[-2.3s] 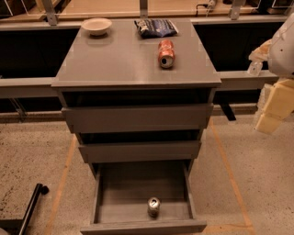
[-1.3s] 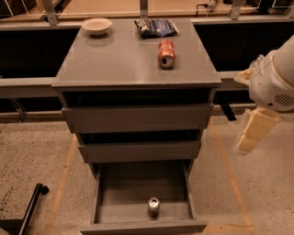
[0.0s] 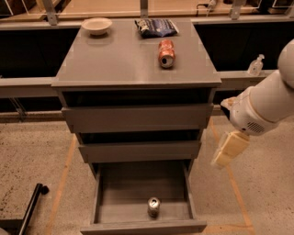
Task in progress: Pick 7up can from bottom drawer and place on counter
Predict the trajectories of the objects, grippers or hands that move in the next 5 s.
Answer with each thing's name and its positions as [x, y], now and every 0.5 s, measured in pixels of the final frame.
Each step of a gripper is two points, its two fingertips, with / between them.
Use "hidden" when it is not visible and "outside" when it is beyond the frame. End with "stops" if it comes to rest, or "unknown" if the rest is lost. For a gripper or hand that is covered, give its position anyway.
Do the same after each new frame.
robot gripper: [216, 166]/[222, 104] [201, 170]/[210, 114] [192, 172]/[202, 118] [175, 178]/[186, 130] [167, 180]/[179, 136] [163, 183]/[176, 141] [160, 187]/[173, 148] [158, 190]/[171, 154] [155, 193]/[169, 160] [154, 195]/[168, 166] [153, 198]/[167, 171]

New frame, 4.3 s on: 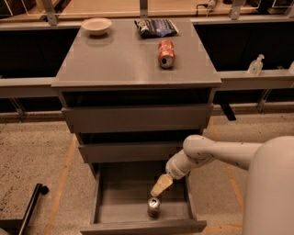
silver-green 7up can: [154, 207] [154, 207] [154, 207] [154, 207] [154, 207] [154, 207] [154, 207] [154, 207] [154, 207] [155, 204] [155, 198]
robot gripper: [154, 194]/[168, 164] [154, 197]/[167, 169] [153, 200]/[166, 174] [152, 202]/[165, 177] [152, 206]/[163, 183] [149, 209]/[160, 189] [146, 210]/[156, 192] [143, 210]/[152, 195] [144, 209]/[150, 199] [144, 204]/[150, 194] [142, 198]/[148, 188]

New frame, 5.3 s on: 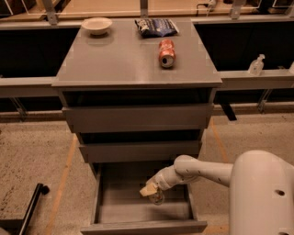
silver-green 7up can: [156, 195] [153, 190] [155, 180] [158, 165] [163, 144] [164, 132] [164, 128] [161, 122] [156, 109] [150, 95] [147, 93]
robot gripper: [142, 193]/[147, 183] [139, 189]/[144, 178] [142, 179]/[145, 168] [146, 165]/[149, 153] [149, 144]/[153, 132] [148, 131]/[153, 119] [147, 127]/[152, 115] [144, 121]/[149, 108] [138, 111]/[142, 96] [131, 97]/[136, 81] [128, 95]/[133, 79]

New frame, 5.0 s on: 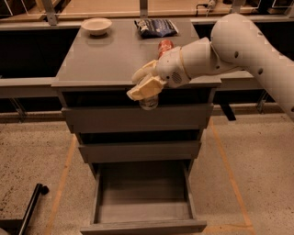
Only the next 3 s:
silver-green 7up can: [147, 93] [142, 83] [140, 66] [136, 59] [132, 51] [131, 49] [131, 47]
robot gripper: [128, 95]/[133, 79] [124, 83]/[129, 68] [122, 67]/[127, 50] [119, 62]/[124, 44] [117, 56]/[122, 37] [115, 55]/[120, 37] [115, 51]/[120, 33]

